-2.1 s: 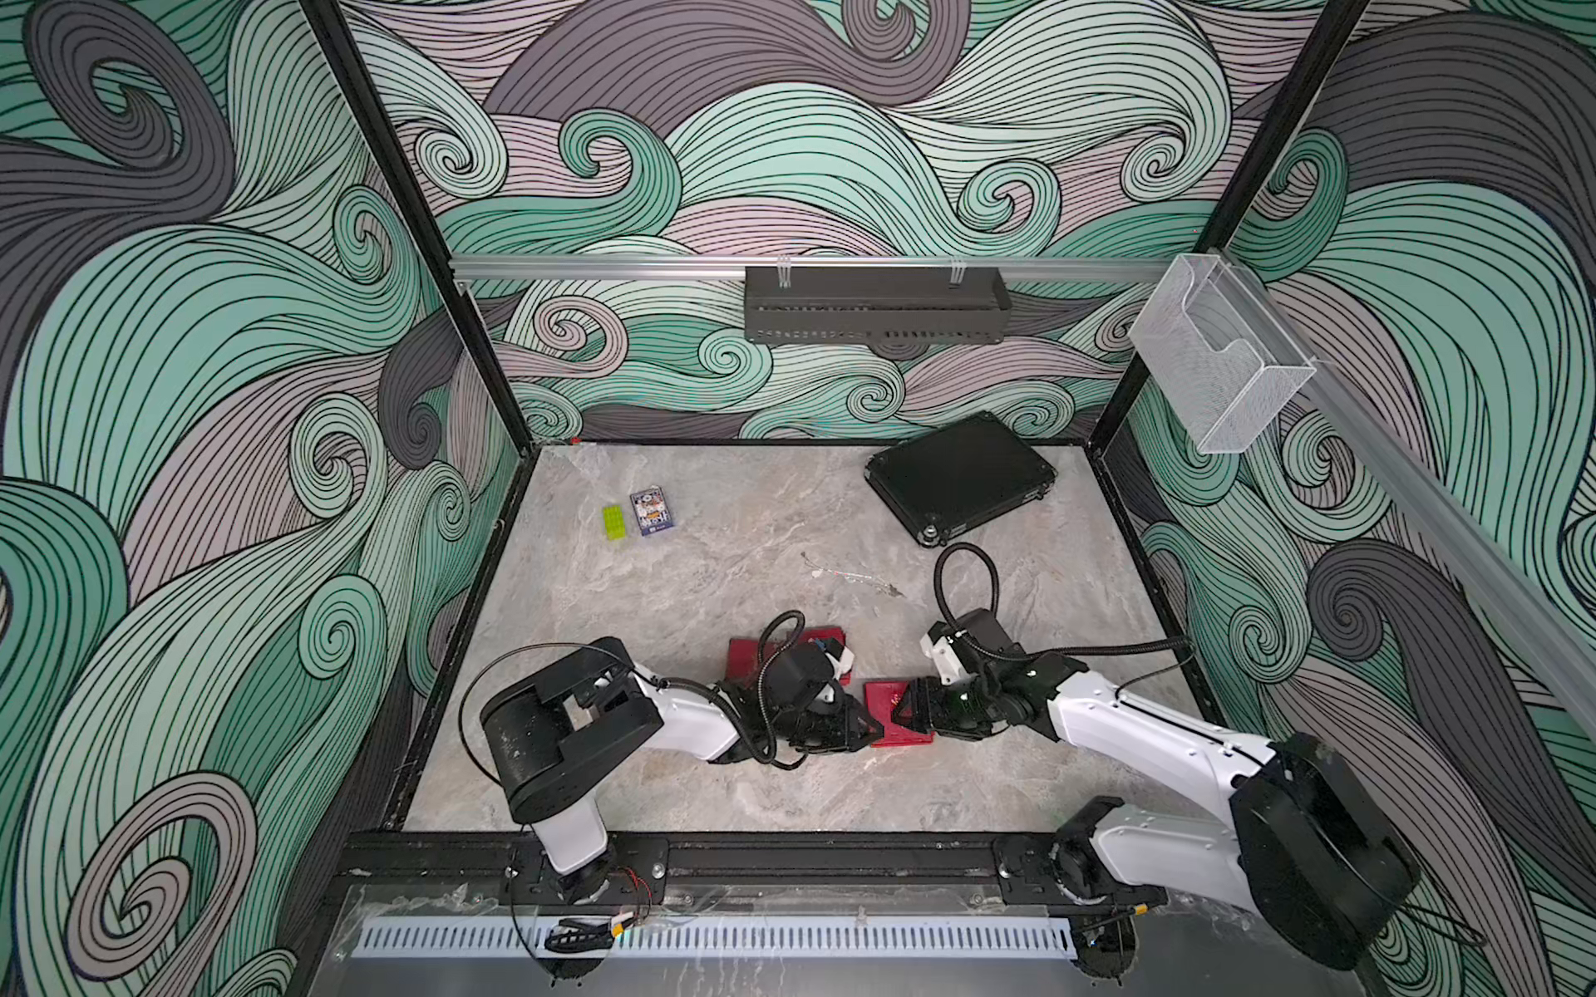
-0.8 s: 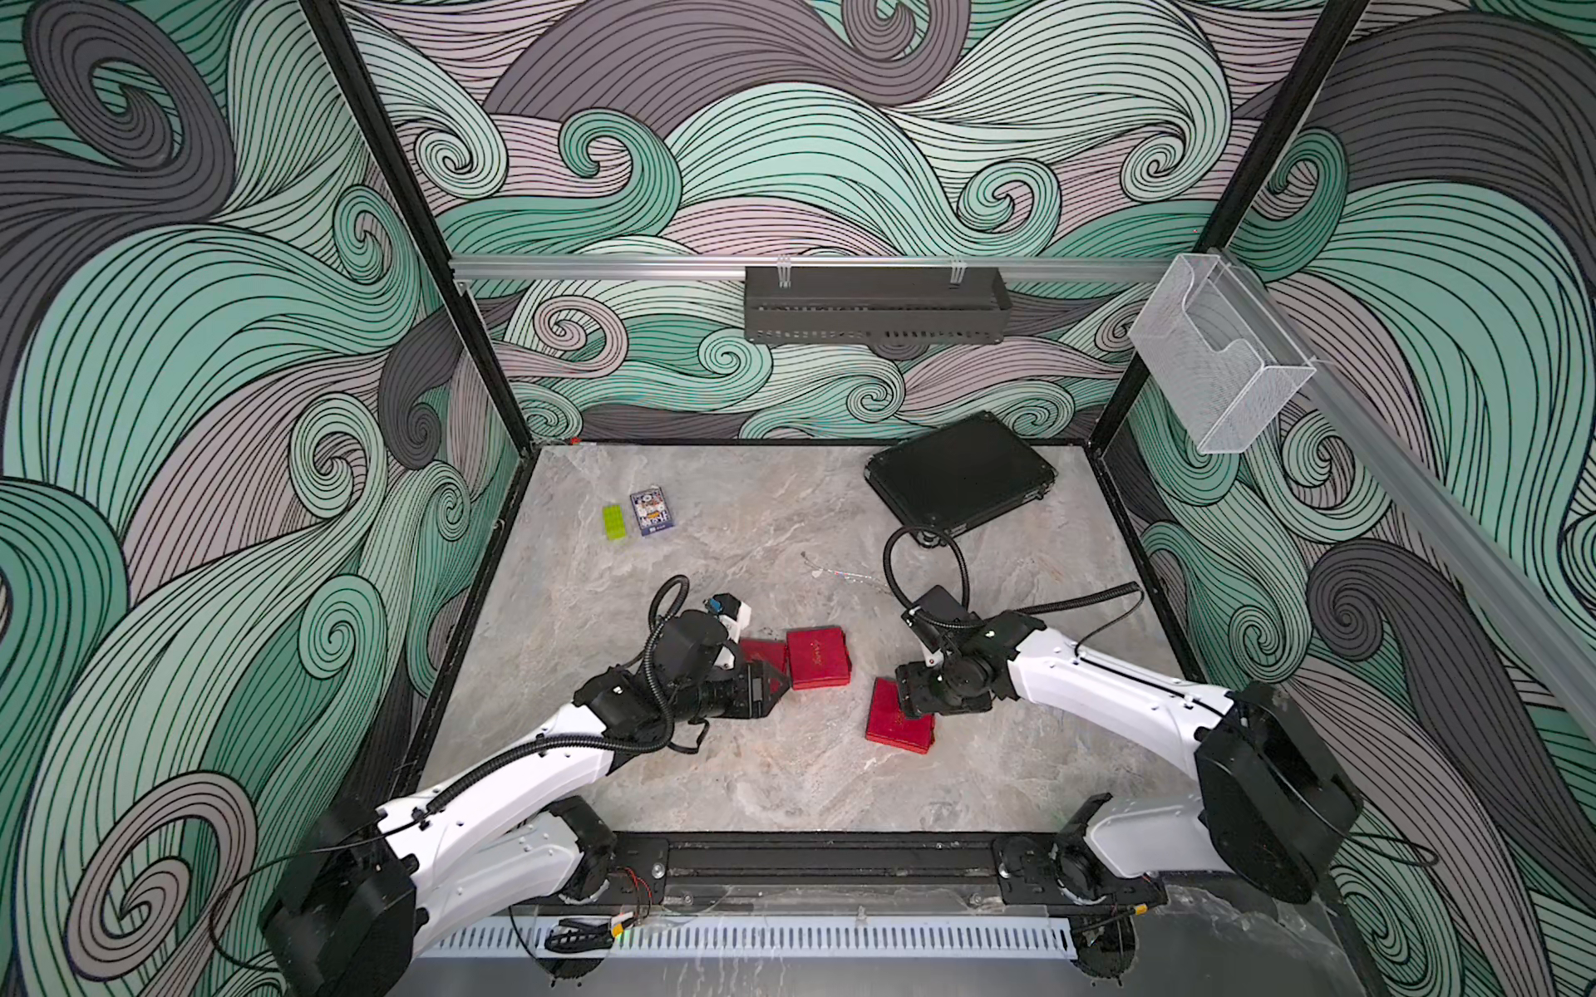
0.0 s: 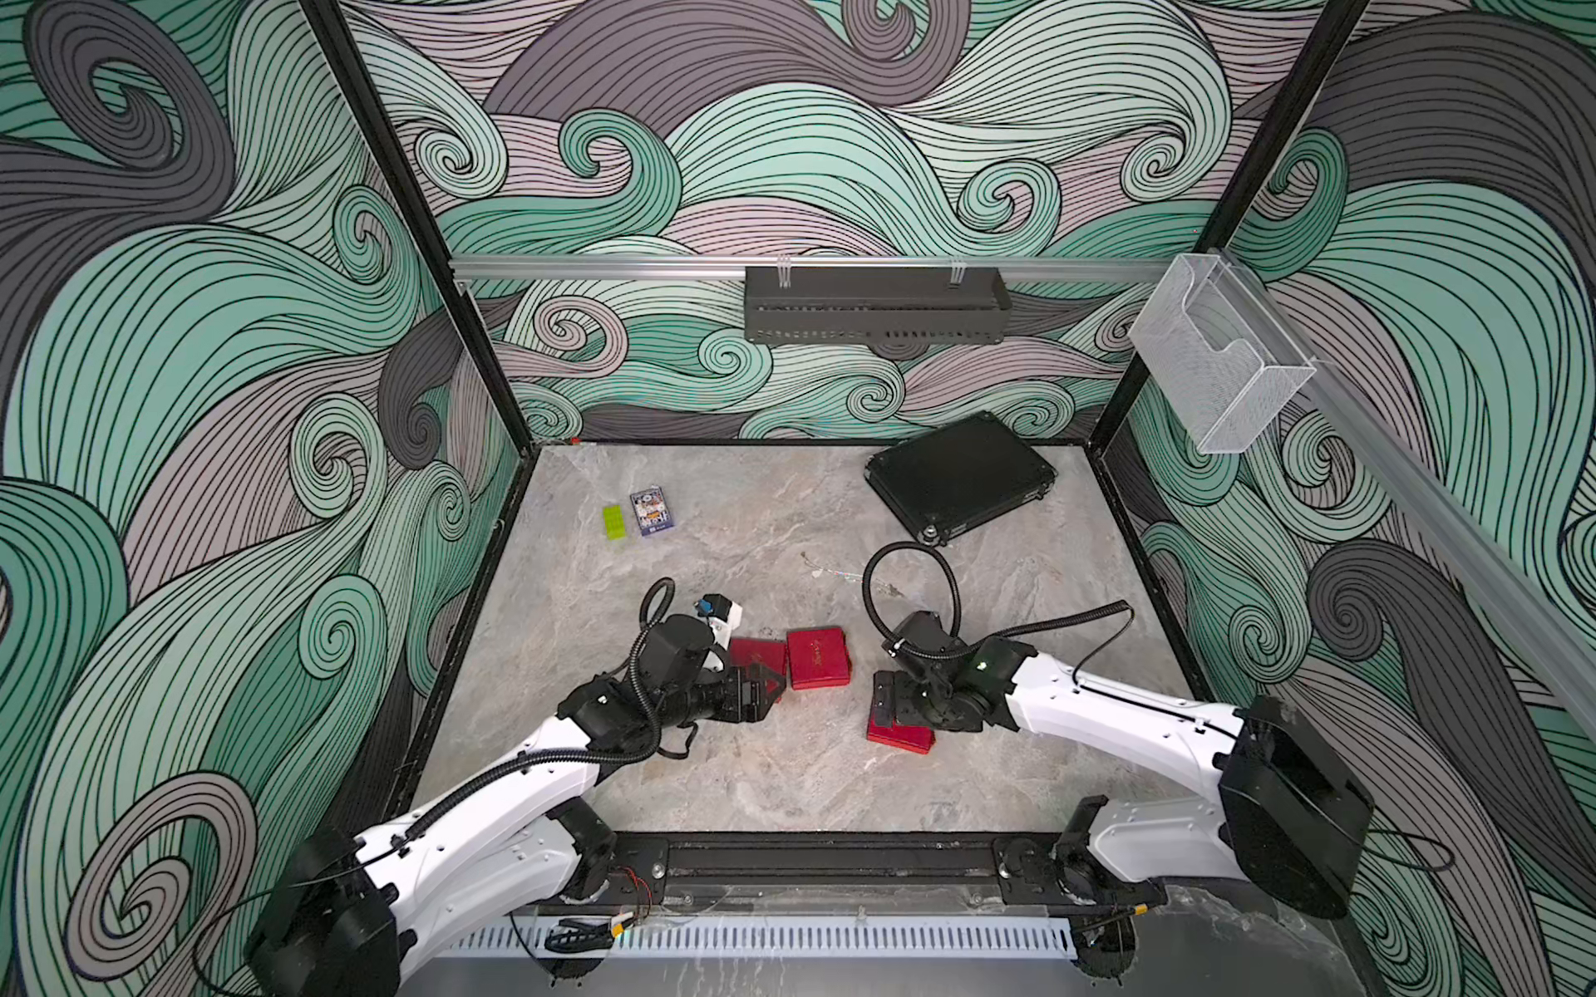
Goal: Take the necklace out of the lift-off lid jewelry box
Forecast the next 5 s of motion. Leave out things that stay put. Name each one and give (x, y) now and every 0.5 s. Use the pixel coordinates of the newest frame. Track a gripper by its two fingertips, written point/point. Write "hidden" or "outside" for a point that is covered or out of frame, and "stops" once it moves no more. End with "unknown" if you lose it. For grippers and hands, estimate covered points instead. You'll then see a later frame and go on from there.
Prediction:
closed red jewelry box: (900, 718) (890, 710) (913, 690) (952, 651) (966, 639) (967, 638) (967, 638) (967, 638) (967, 638) hidden (967, 638)
red jewelry box lid: (818, 656) (818, 656) (818, 656) (818, 656) (818, 656) (818, 656) (816, 656) (809, 661) (828, 698) stops
red jewelry box base: (818, 661) (818, 661) (818, 661) (818, 661) (818, 661) (818, 661) (816, 661) (809, 666) (828, 700) stops
robot's left gripper: (742, 679)/(783, 684) (742, 683)/(784, 688) (741, 682)/(783, 687) (743, 685)/(786, 689) (747, 676)/(790, 681) (742, 667)/(786, 669) (720, 660)/(763, 660) (713, 660)/(757, 660) (713, 662)/(757, 662) stops
robot's right gripper: (876, 705)/(939, 711) (865, 704)/(926, 712) (885, 683)/(937, 689) (930, 639)/(982, 653) (944, 624)/(1006, 629) (871, 643)/(921, 633) (801, 661)/(845, 646) (807, 669)/(841, 656) (833, 697)/(872, 678) (836, 721)/(865, 692) (827, 769)/(841, 748)

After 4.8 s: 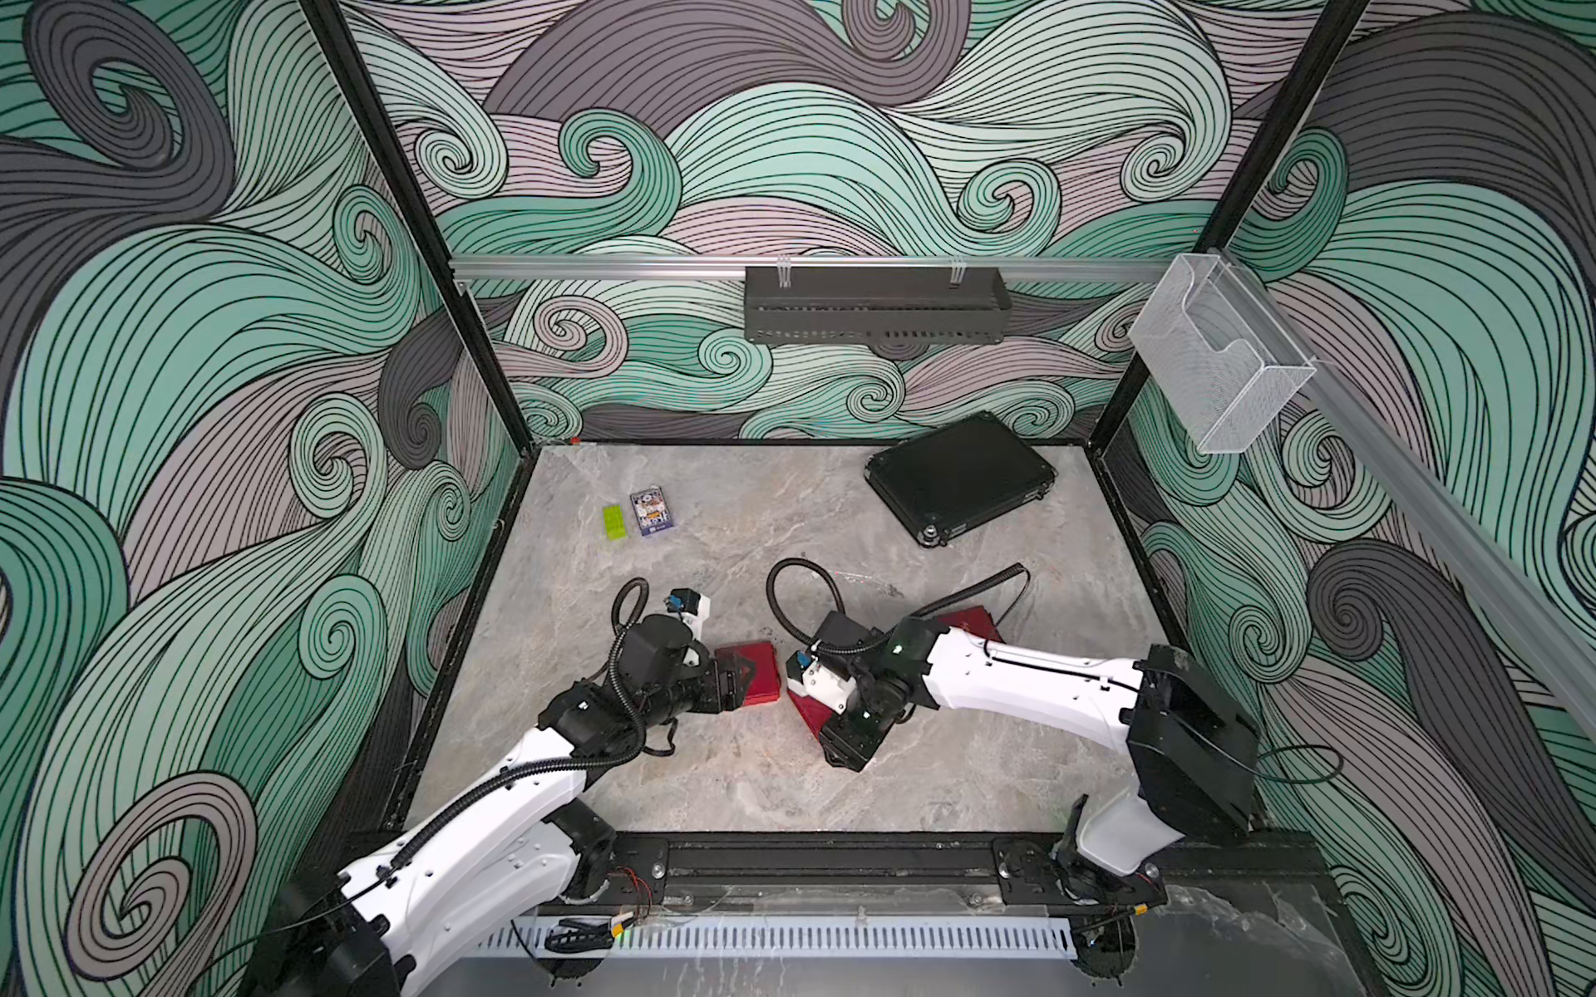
red jewelry box lid: (828, 698) (828, 680) (828, 662) (830, 651) (833, 648) (835, 641) (833, 648) (833, 648) (833, 648) (838, 645) (845, 632)
red jewelry box base: (828, 700) (828, 682) (828, 665) (830, 653) (833, 651) (835, 643) (833, 651) (833, 651) (833, 651) (837, 648) (842, 634)
robot's left gripper: (708, 666)/(752, 667) (692, 667)/(736, 667) (685, 673)/(730, 672) (689, 675)/(733, 676) (695, 677)/(738, 679) (697, 681)/(741, 683) (699, 683)/(743, 685) (700, 682)/(744, 685) (702, 683)/(745, 686) (704, 683)/(747, 686) (766, 651)/(795, 667)
robot's right gripper: (831, 761)/(853, 731) (809, 752)/(820, 739) (796, 681)/(811, 668) (812, 675)/(846, 627) (813, 668)/(846, 621) (814, 661)/(848, 616) (810, 658)/(845, 614) (812, 662)/(847, 619) (815, 665)/(849, 623) (819, 663)/(851, 630) (834, 617)/(862, 599)

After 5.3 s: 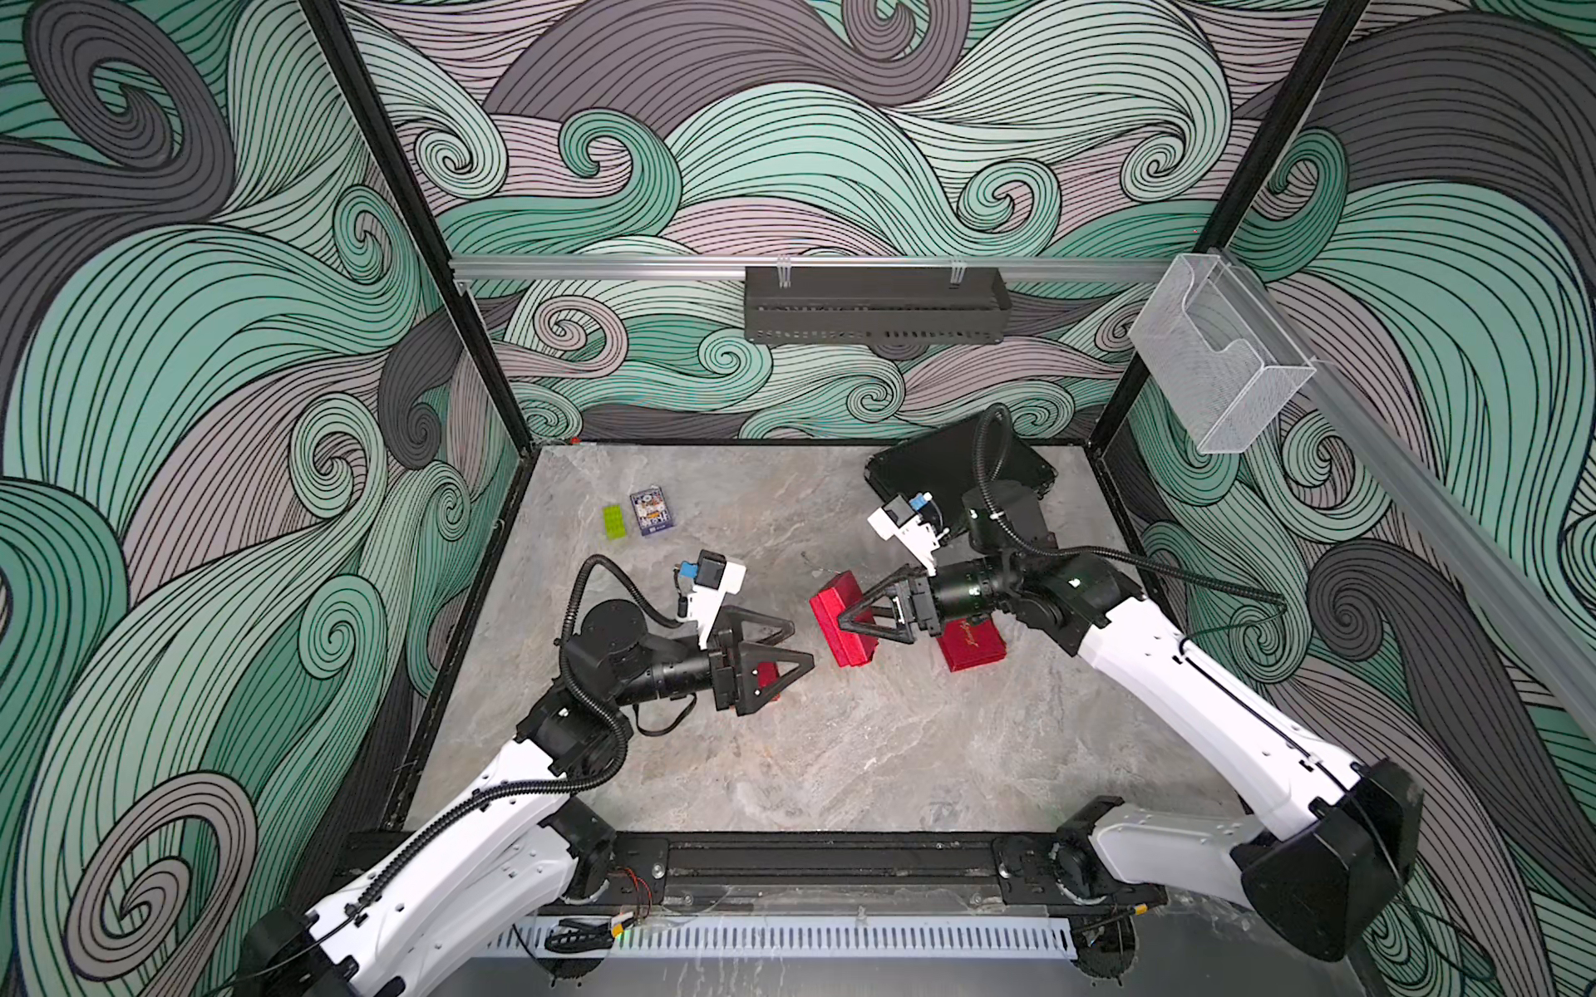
red jewelry box lid: (845, 618) (850, 616) (853, 629) (857, 633) (890, 618) (923, 689) stops
red jewelry box base: (840, 621) (845, 616) (848, 631) (852, 635) (836, 627) (831, 632) (829, 637) (836, 654) (847, 678) (850, 690) (850, 693)
robot's left gripper: (794, 629)/(810, 661) (827, 629)/(836, 669) (842, 630)/(852, 671) (846, 634)/(855, 663) (822, 625)/(838, 656) (816, 632)/(836, 660) (812, 638)/(834, 665) (820, 647)/(840, 673) (838, 680)/(843, 717) stops
robot's right gripper: (842, 620)/(855, 606) (853, 619)/(848, 601) (857, 636)/(849, 616) (861, 641)/(853, 617) (894, 623)/(895, 600) (897, 689)/(943, 691) (895, 677)/(953, 678) (888, 652)/(919, 647) (882, 646)/(885, 639) (868, 672)/(869, 664) (861, 671)/(862, 671)

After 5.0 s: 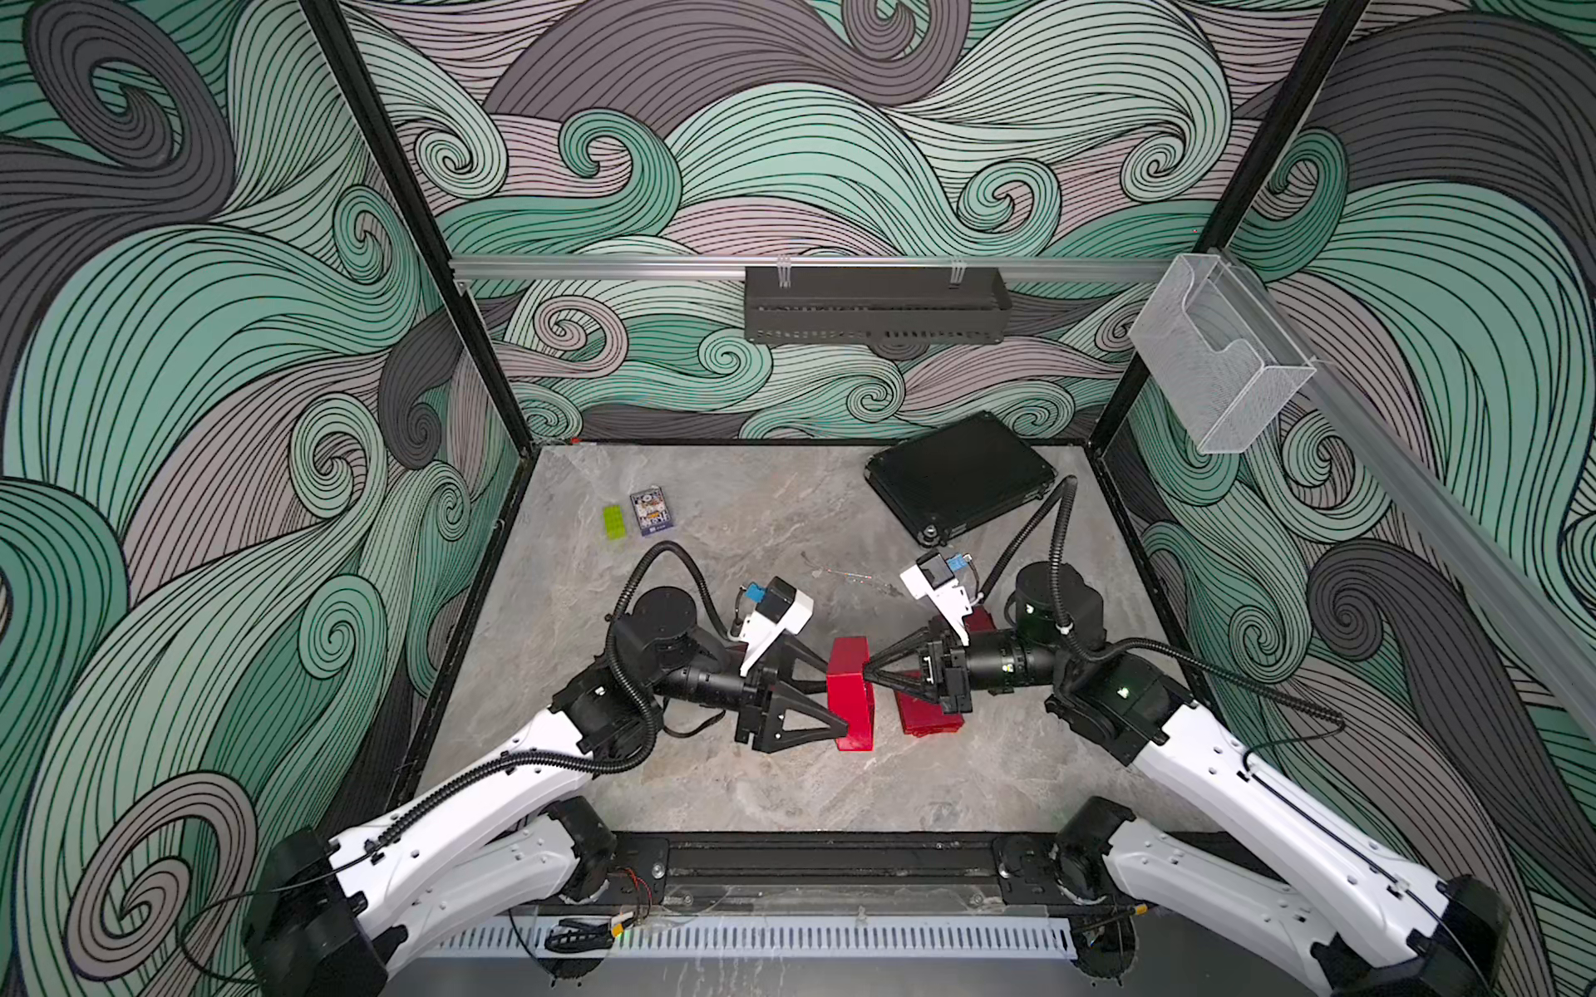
red jewelry box base: (850, 693) (855, 690) (869, 715) (864, 732) (858, 727) stops
black foam insert: hidden (868, 693) (875, 712) (864, 729) (858, 725) (858, 723) (856, 719) (852, 701) (861, 660) (863, 650) (865, 640)
thin silver necklace: hidden hidden (875, 708) (861, 726) (855, 720) (855, 718) hidden hidden (861, 655) (863, 648) (865, 640)
robot's left gripper: (847, 687)/(845, 727) (837, 671)/(848, 716) (764, 667)/(803, 691) (762, 679)/(798, 698) (752, 678)/(789, 697) (753, 684)/(789, 704) (759, 696)/(796, 712) (785, 686)/(817, 702) (803, 670)/(830, 687) (842, 676)/(859, 685) (856, 674)/(857, 675)
robot's right gripper: (861, 671)/(862, 671) (874, 676)/(875, 676) (901, 710)/(903, 710) (881, 720)/(892, 717) (861, 724)/(888, 713) (853, 738)/(880, 726) (858, 729)/(861, 728) (849, 713)/(851, 712) (864, 667)/(865, 667) (863, 659)/(864, 659) (861, 658)/(875, 652)

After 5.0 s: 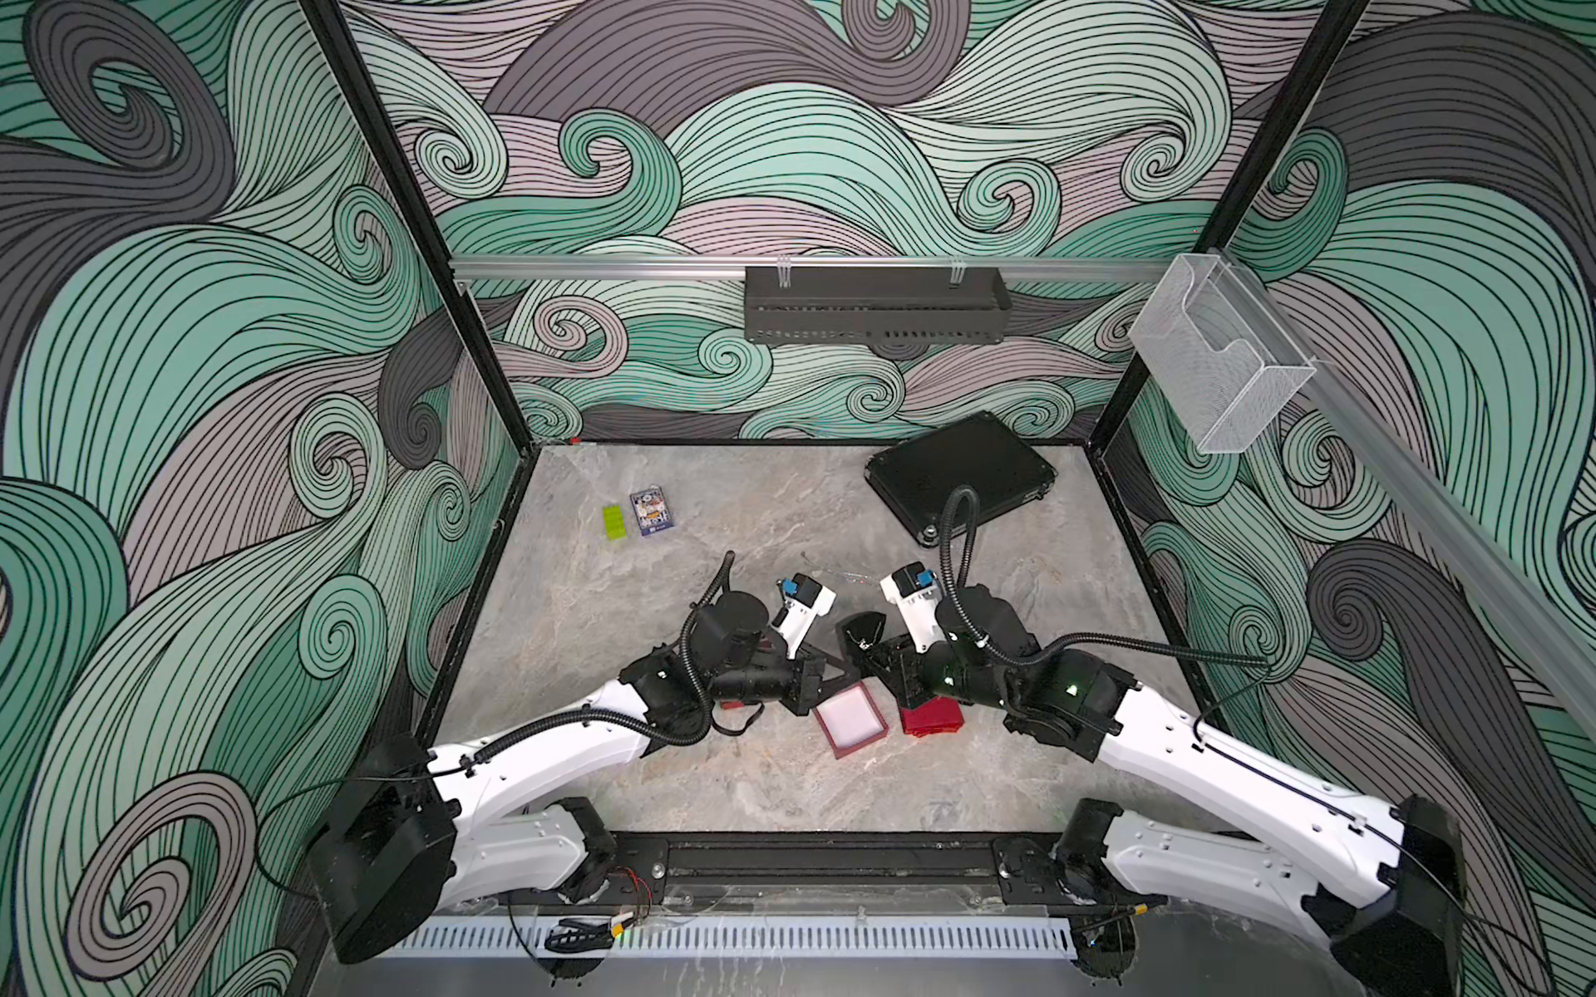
black foam insert: (865, 641) (853, 638) (849, 634) (857, 626) (864, 629) (870, 630) (866, 630) (863, 629) (863, 625) (871, 614) (878, 603)
robot's left gripper: (856, 675)/(857, 676) (844, 676)/(846, 678) (833, 683)/(834, 686) (832, 662)/(833, 665) (843, 662)/(845, 665) (849, 665)/(851, 668) (851, 668)/(852, 671) (851, 669)/(852, 672) (845, 665)/(846, 668) (841, 632)/(842, 635) (853, 633)/(854, 636)
robot's right gripper: (861, 657)/(873, 652) (864, 667)/(878, 658) (862, 669)/(874, 657) (863, 665)/(877, 649) (865, 665)/(880, 647) (873, 658)/(884, 640) (872, 656)/(881, 642) (868, 653)/(881, 634) (870, 642)/(874, 634) (877, 653)/(897, 628) (882, 628)/(908, 605)

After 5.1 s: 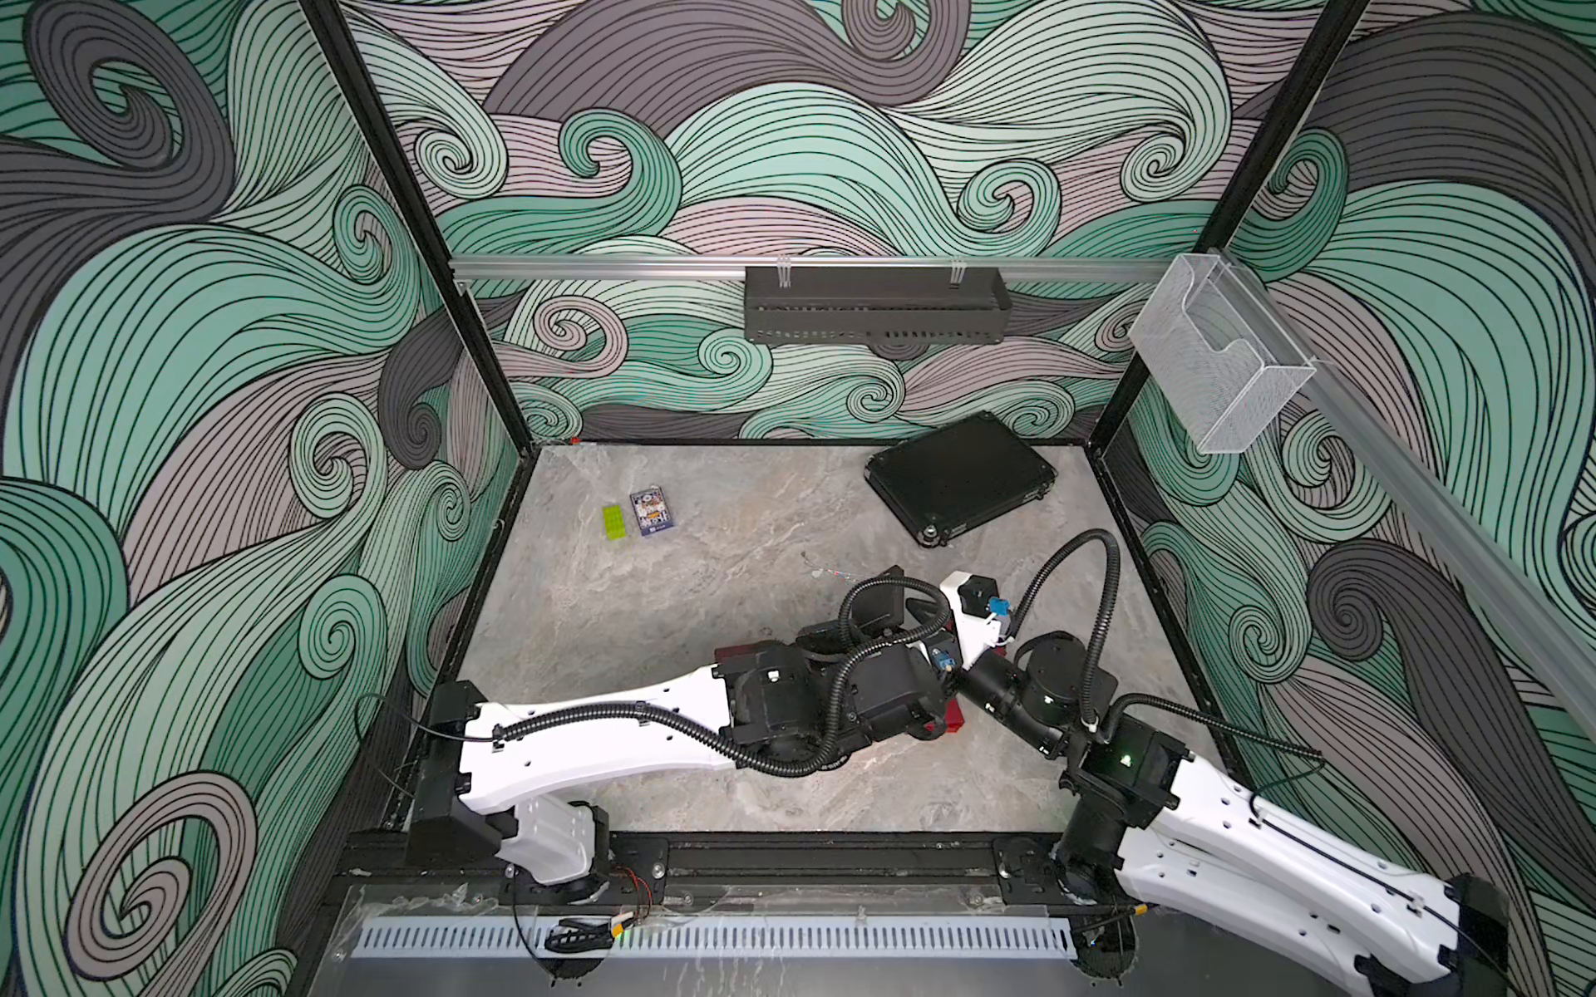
black foam insert: (880, 601) (877, 604) (868, 633) (854, 686) (832, 719) (786, 670) (749, 626) (755, 623) (781, 627) (812, 632) (843, 638)
thin silver necklace: hidden hidden hidden (891, 623) (866, 607) (823, 607) (777, 583) (792, 582) (813, 593) stops
robot's left gripper: (855, 635)/(856, 638) (859, 637)/(860, 641) (839, 665)/(841, 668) (828, 725)/(829, 728) (826, 773)/(827, 777) (780, 708)/(783, 710) (742, 680)/(745, 682) (748, 677)/(751, 680) (772, 675)/(775, 678) (790, 647)/(792, 649) (831, 674)/(832, 676)
robot's right gripper: (880, 626)/(905, 604) (892, 609)/(900, 603) (914, 609)/(915, 608) (895, 591)/(896, 590) (866, 556)/(867, 555) (821, 593)/(822, 592) (749, 561)/(750, 561) (800, 577)/(801, 577) (861, 600)/(874, 596) (854, 612)/(885, 606) (847, 608)/(851, 593)

